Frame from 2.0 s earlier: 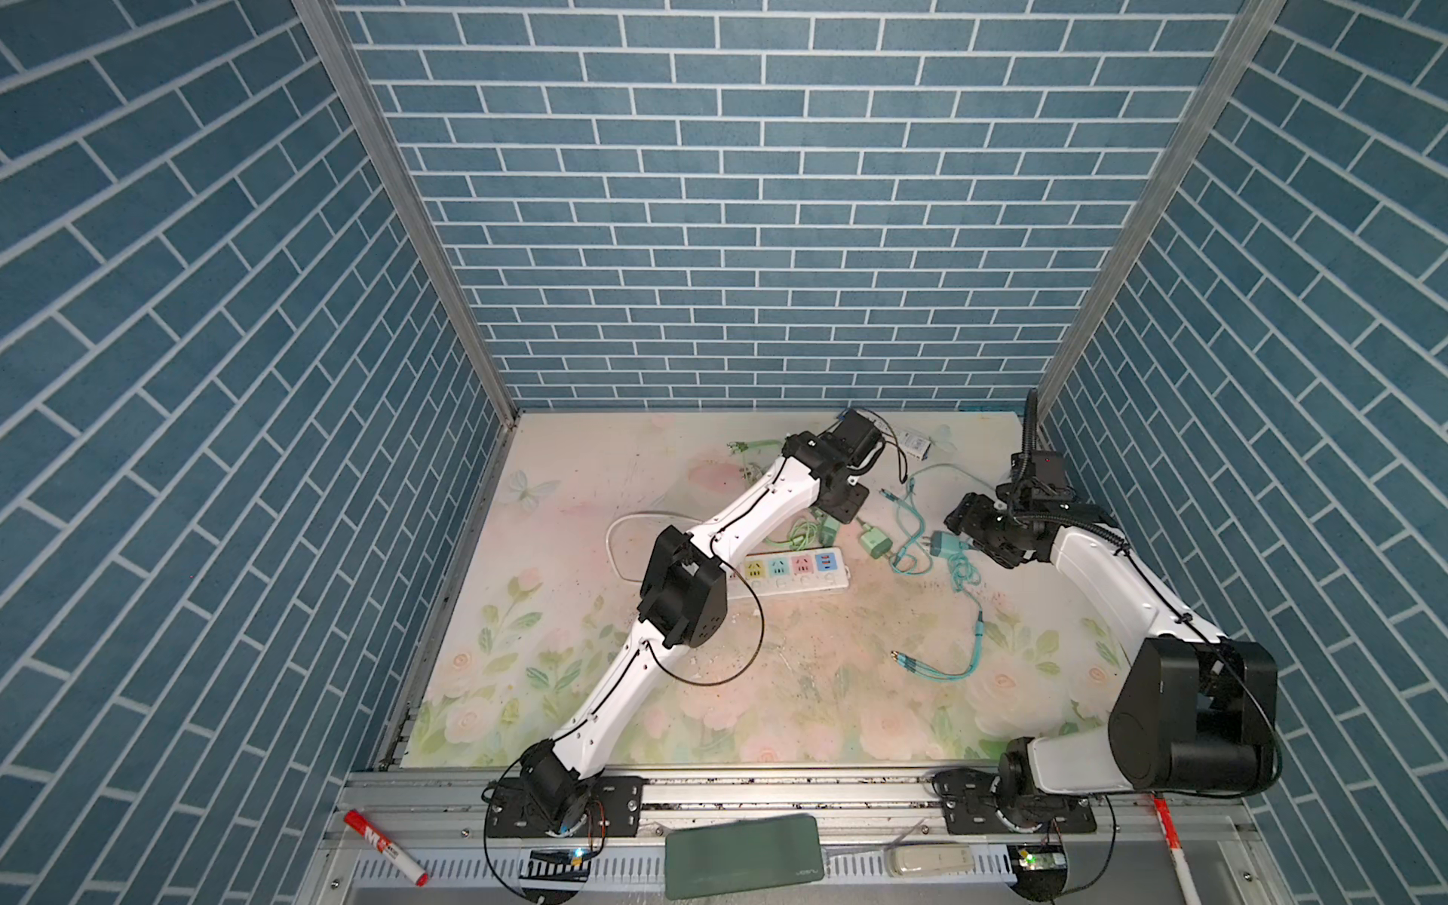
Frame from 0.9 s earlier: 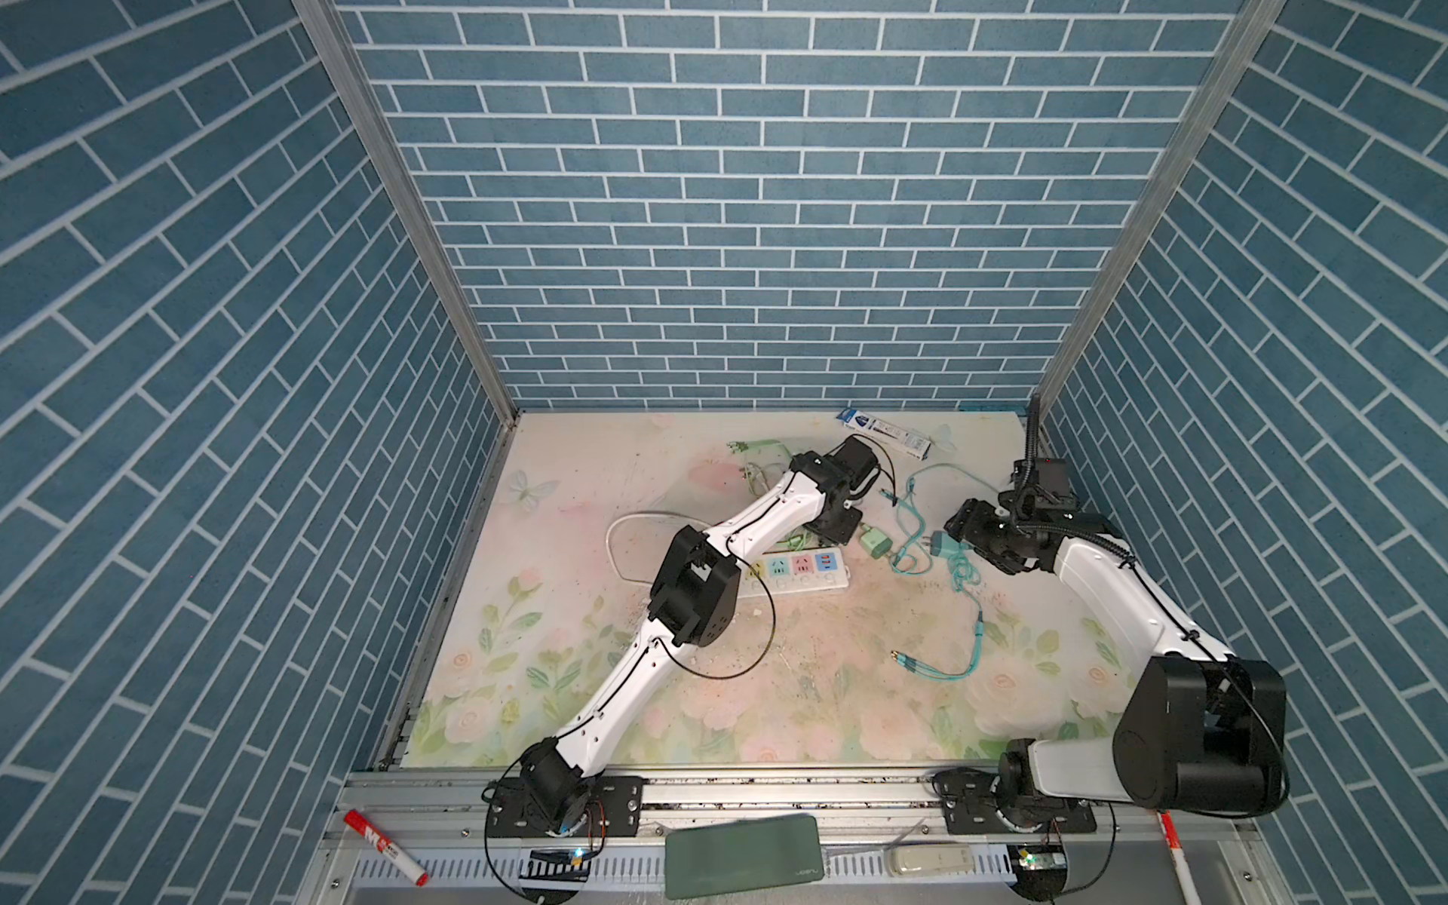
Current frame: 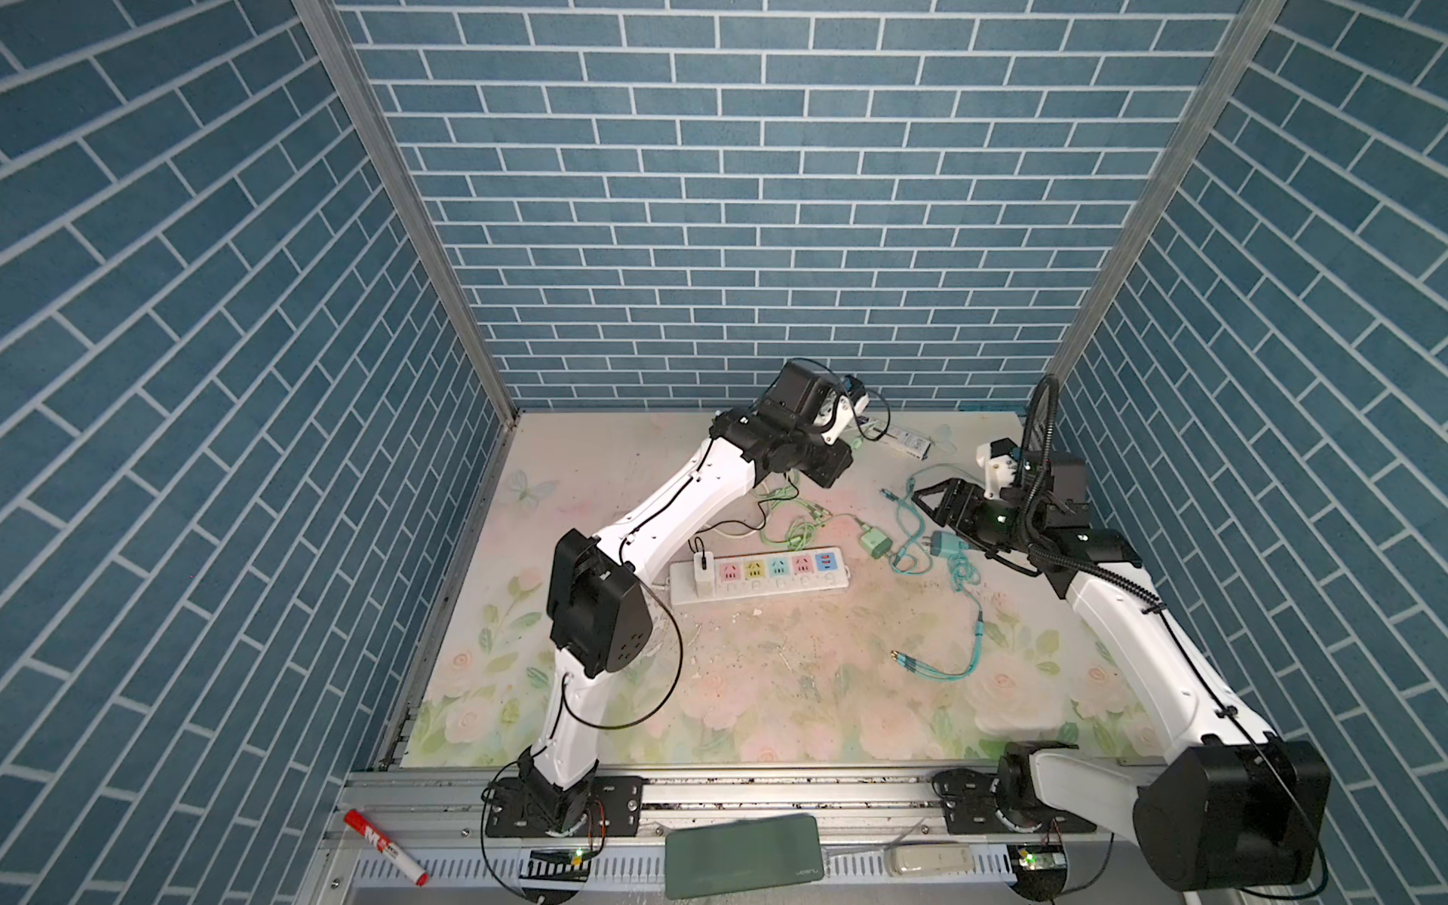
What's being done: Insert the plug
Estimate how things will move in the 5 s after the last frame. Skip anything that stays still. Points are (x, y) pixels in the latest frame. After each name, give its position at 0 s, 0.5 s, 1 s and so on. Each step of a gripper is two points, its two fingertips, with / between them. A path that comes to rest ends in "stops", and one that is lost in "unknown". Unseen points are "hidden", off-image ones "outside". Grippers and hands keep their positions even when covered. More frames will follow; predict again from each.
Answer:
robot's left gripper: (838, 453)/(850, 462) (810, 500)/(820, 510) (801, 513)/(810, 524) (800, 519)/(807, 530) (799, 533)/(804, 545) (806, 539)/(809, 551) stops
robot's right gripper: (915, 497)/(941, 513) (855, 502)/(878, 505) (839, 510)/(860, 513) (832, 541)/(845, 531) (816, 551)/(826, 536) (813, 542)/(822, 523) (812, 544)/(818, 527) (813, 543)/(818, 530) stops

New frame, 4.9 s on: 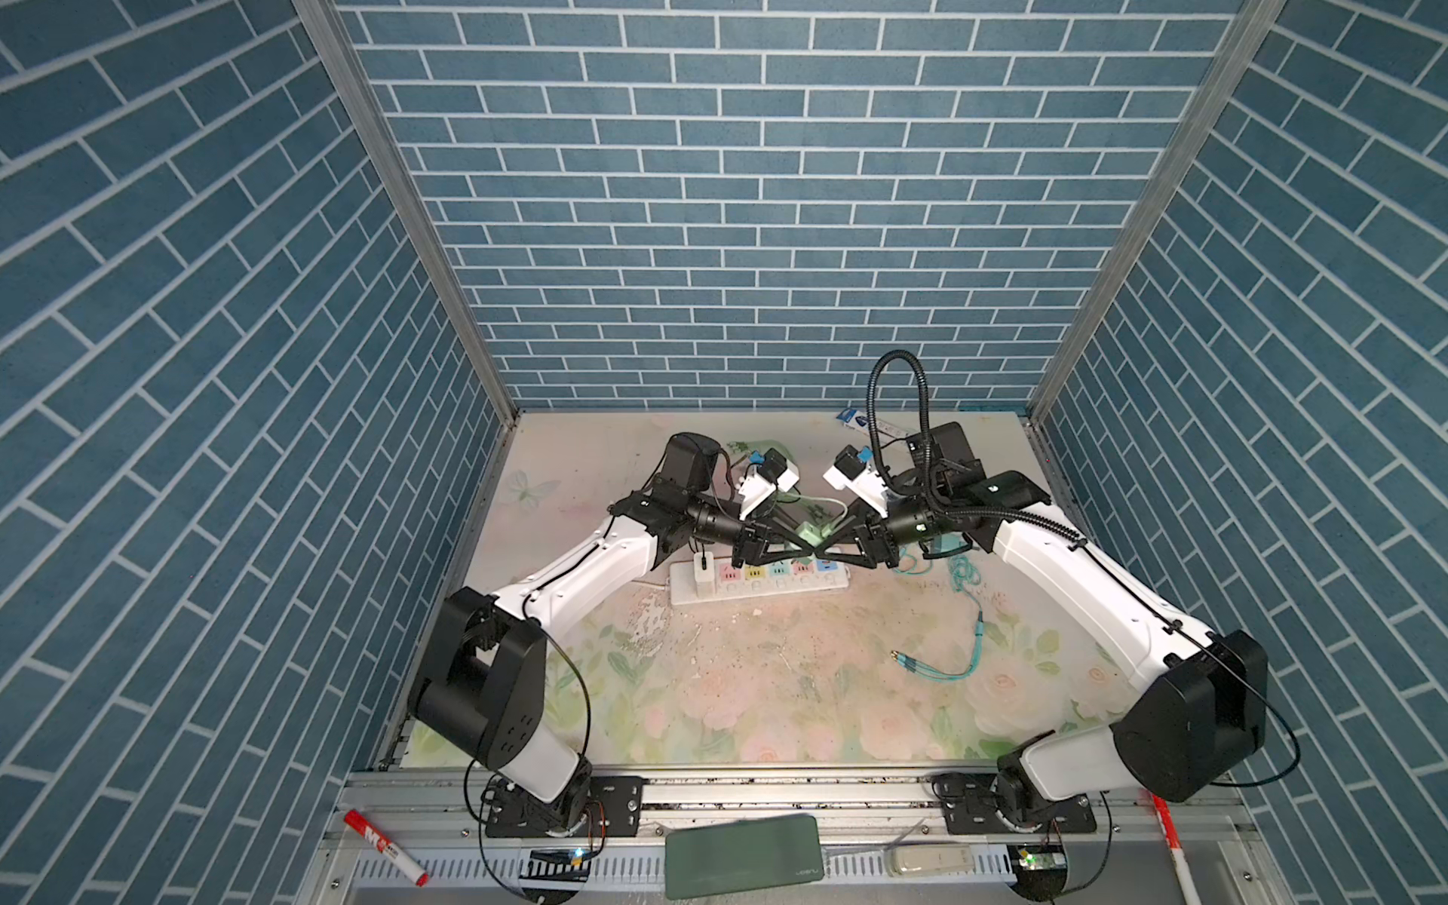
light green charger plug: (810, 532) (810, 532) (808, 532) (808, 529) (808, 525) (808, 525) (794, 520) (763, 533) (739, 550) (727, 553) (733, 567)
robot's left gripper: (810, 538)/(811, 549) (810, 539)/(811, 550) (810, 540)/(811, 551) (811, 539)/(812, 550) (808, 527)/(813, 543) (785, 516)/(795, 534) (761, 521)/(774, 540) (728, 531)/(748, 546) (698, 525)/(724, 538) (682, 531)/(710, 541) (675, 554)/(702, 560)
robot's right gripper: (816, 553)/(820, 539) (816, 551)/(819, 539) (814, 548)/(817, 536) (815, 545)/(817, 536) (816, 538)/(820, 529) (817, 529)/(823, 521) (803, 523)/(809, 515) (764, 537)/(771, 529) (742, 558)/(747, 547) (734, 559)/(738, 547) (740, 575)/(743, 562)

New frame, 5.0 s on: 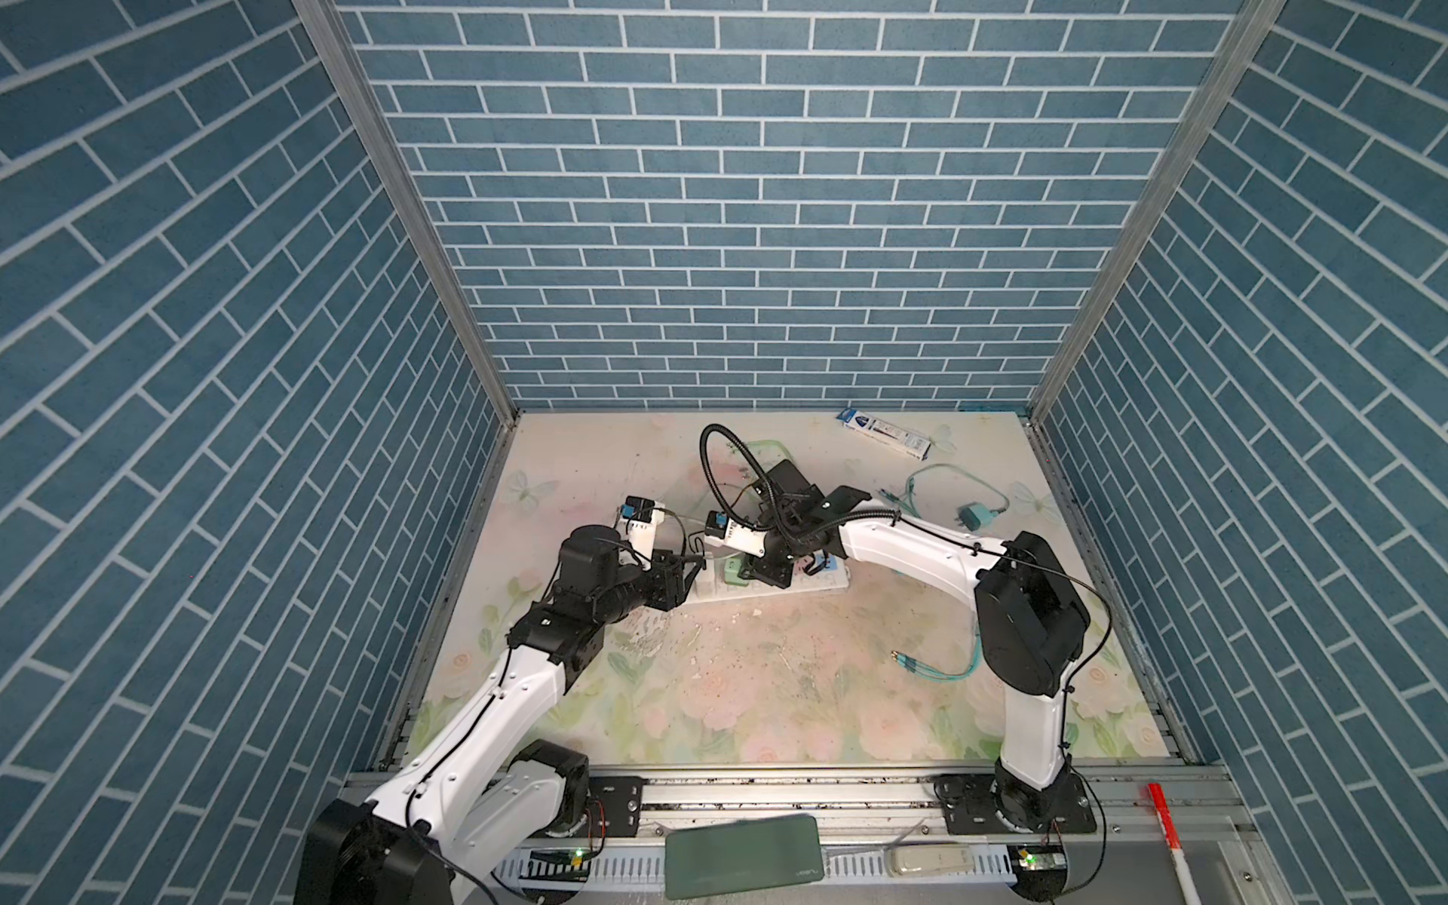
light green charger plug: (733, 568) (728, 564) (727, 565) (726, 566) (727, 565) (728, 563) (726, 563) (719, 562) (713, 561) (701, 560) (695, 559)
white power strip: (760, 575) (760, 575) (760, 575) (760, 575) (760, 575) (760, 575) (758, 575) (751, 575) (745, 575) (734, 575) (728, 575)
white charger with black cable: (704, 570) (704, 570) (704, 570) (704, 570) (704, 570) (704, 570) (701, 570) (693, 568) (686, 566) (675, 564) (670, 563)
robot's left gripper: (675, 555)/(702, 561) (675, 555)/(702, 561) (676, 557)/(702, 563) (677, 557)/(703, 563) (677, 558)/(704, 564) (678, 557)/(704, 562) (678, 555)/(704, 561) (677, 555)/(703, 561) (663, 553)/(697, 561) (631, 551)/(672, 555) (631, 557)/(674, 560)
robot's right gripper: (740, 575)/(743, 562) (735, 569)/(737, 555) (734, 569)/(735, 555) (733, 573)/(733, 560) (739, 570)/(739, 556) (740, 571)/(740, 558) (736, 571)/(736, 557) (732, 571)/(731, 559) (725, 569)/(725, 557) (703, 566)/(704, 554) (701, 576)/(705, 553)

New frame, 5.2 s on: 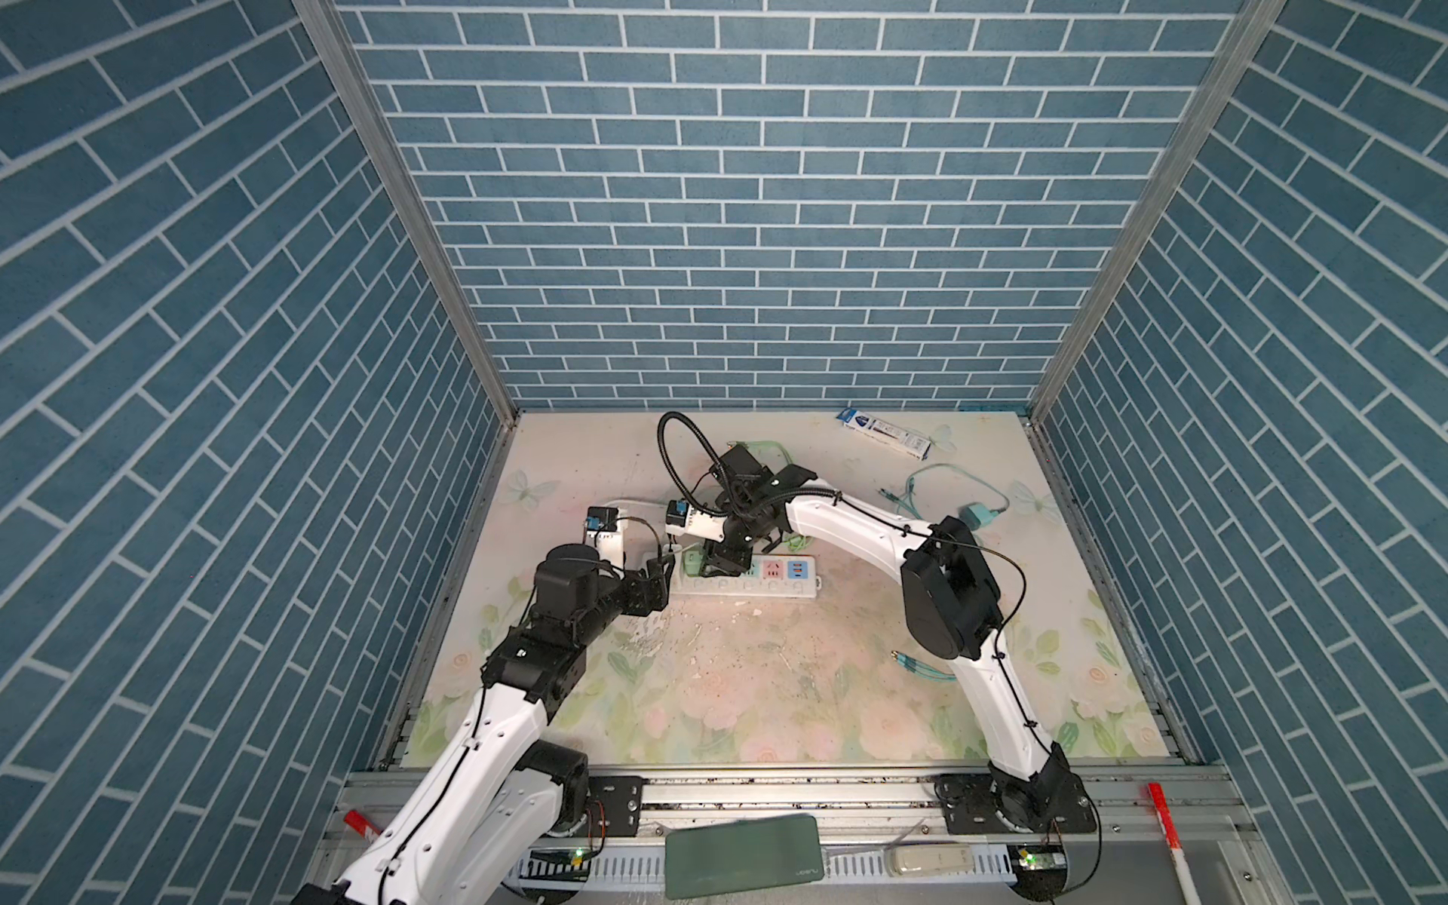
robot's left gripper: (629, 556)/(674, 560) (639, 545)/(686, 547) (710, 517)/(764, 523) (787, 524)/(842, 529) (826, 516)/(880, 511) (833, 548)/(885, 542) (846, 551)/(893, 542) (838, 554)/(877, 549) (818, 552)/(849, 548) stops
robot's right gripper: (703, 573)/(707, 549) (778, 540)/(791, 521) (847, 532)/(870, 523) (934, 539)/(964, 545) (953, 539)/(983, 549) (948, 535)/(975, 545) (944, 538)/(970, 548) (942, 539)/(967, 548) stops

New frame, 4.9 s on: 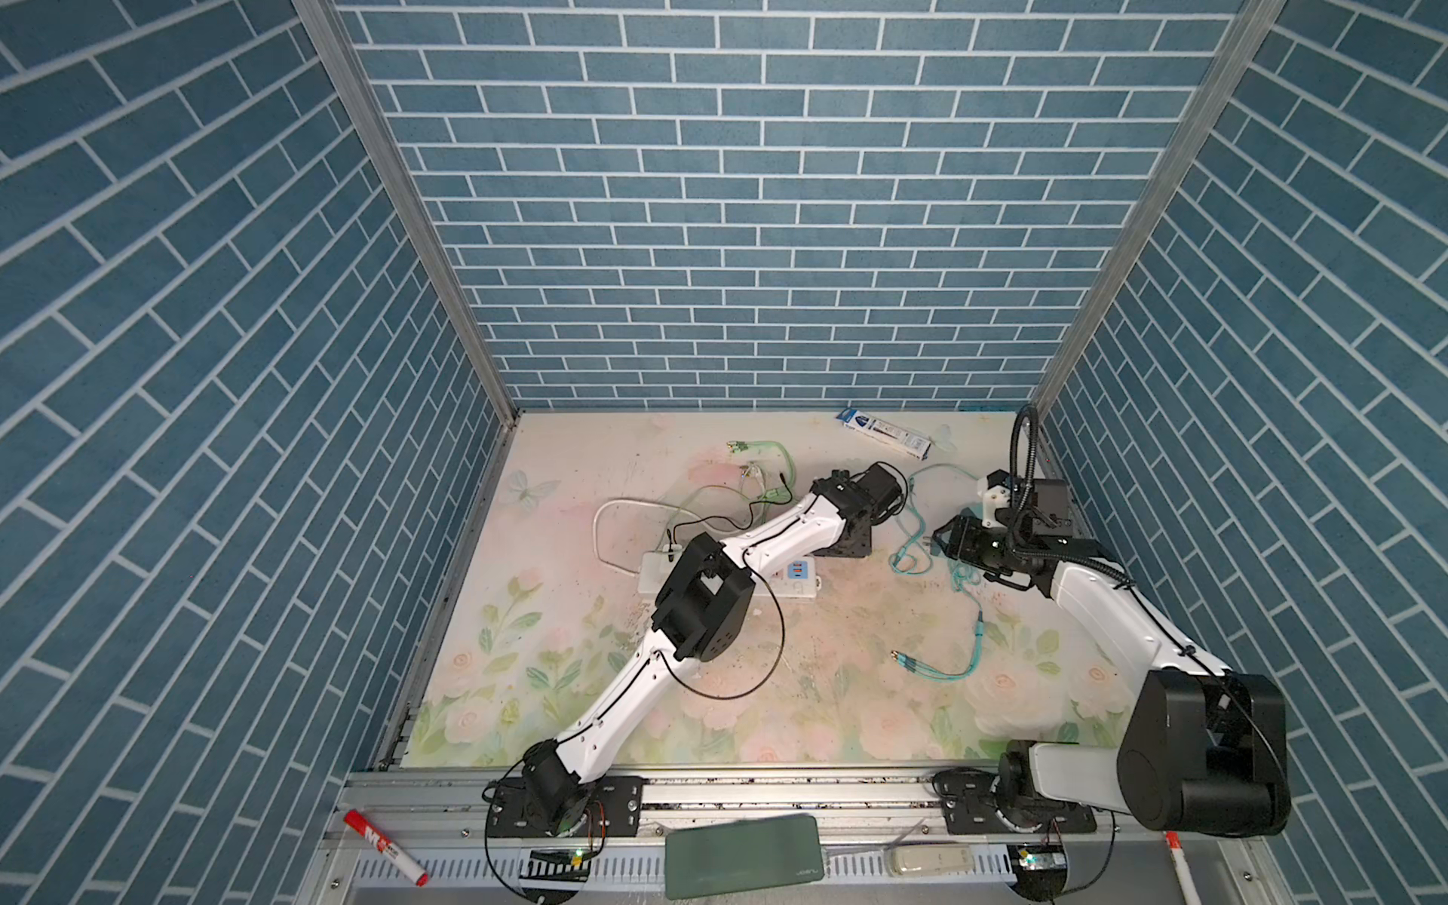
green charger plug: hidden hidden hidden hidden (846, 505) (848, 500) (846, 500) (846, 500) (844, 489) (835, 491) (778, 516)
robot's left gripper: (825, 544)/(848, 545) (827, 515)/(850, 520) (824, 504)/(846, 515) (826, 504)/(847, 517) (824, 509)/(845, 522) (825, 507)/(846, 520) (826, 507)/(847, 520) (815, 498)/(854, 522) (789, 473)/(840, 501) (705, 455)/(765, 474) (645, 495)/(709, 503)
robot's right gripper: (936, 535)/(959, 544) (926, 522)/(946, 532) (877, 506)/(894, 514) (855, 499)/(871, 507) (837, 497)/(853, 504) (827, 499)/(839, 505) (828, 503)/(836, 506) (830, 501)/(838, 504) (837, 483)/(846, 485) (826, 487)/(835, 485) (770, 524)/(777, 516)

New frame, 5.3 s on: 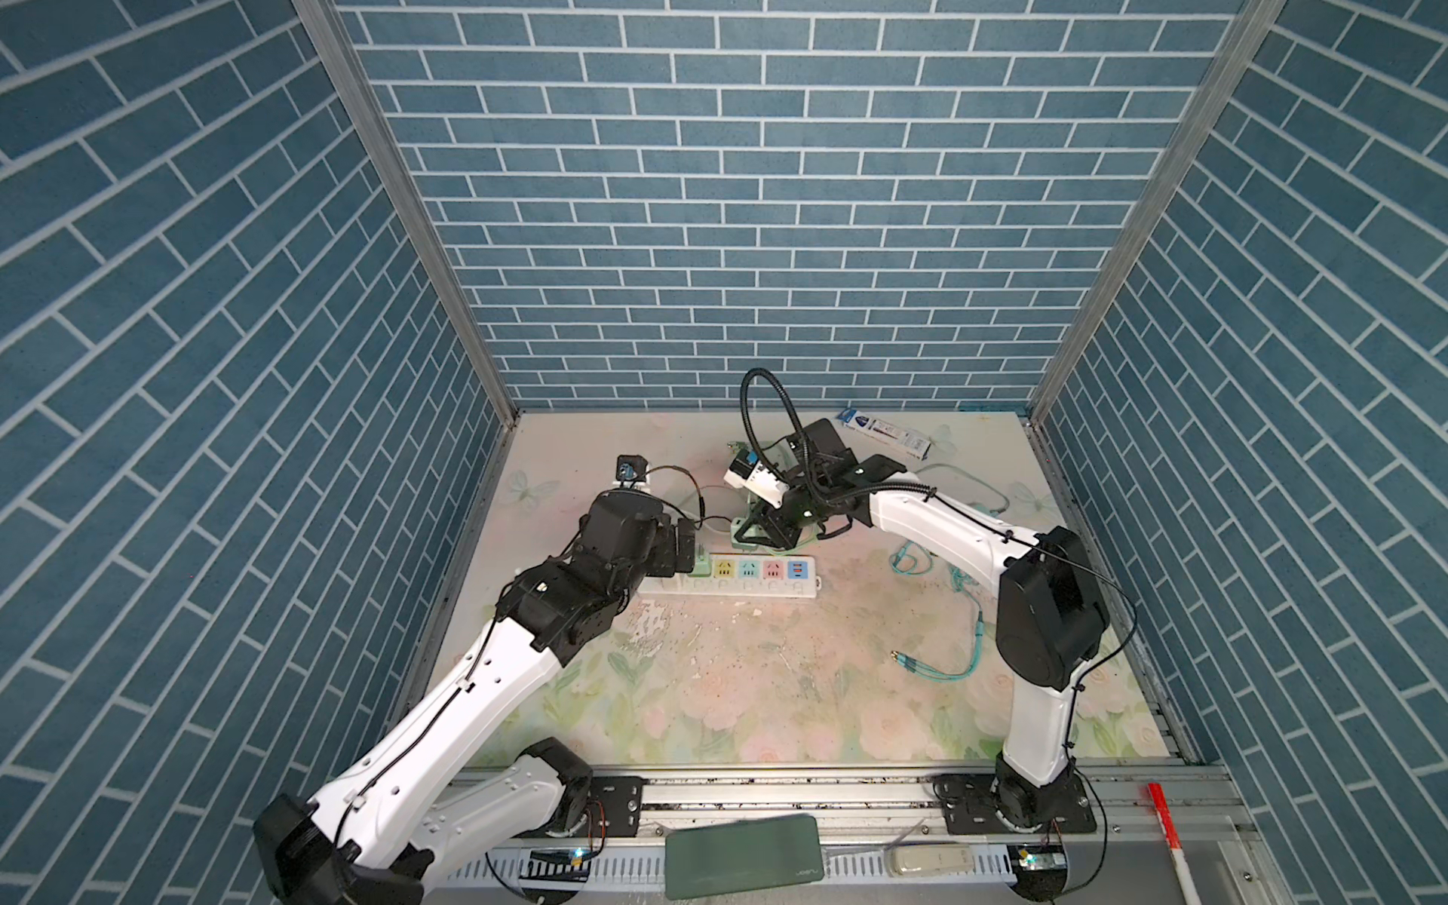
green charger plug: (744, 532) (738, 534) (732, 536) (726, 538) (722, 550) (717, 551) (715, 548) (716, 549) stops
robot's left gripper: (622, 520)/(687, 524) (574, 544)/(643, 536) (568, 557)/(637, 548) (579, 557)/(647, 549) stops
robot's right gripper: (739, 536)/(744, 526) (716, 532)/(721, 520) (705, 495)/(710, 483) (728, 554)/(732, 542) (721, 569)/(724, 556) (713, 564)/(716, 551) (708, 560)/(711, 546) (709, 562)/(712, 548) (718, 569)/(721, 555) stops

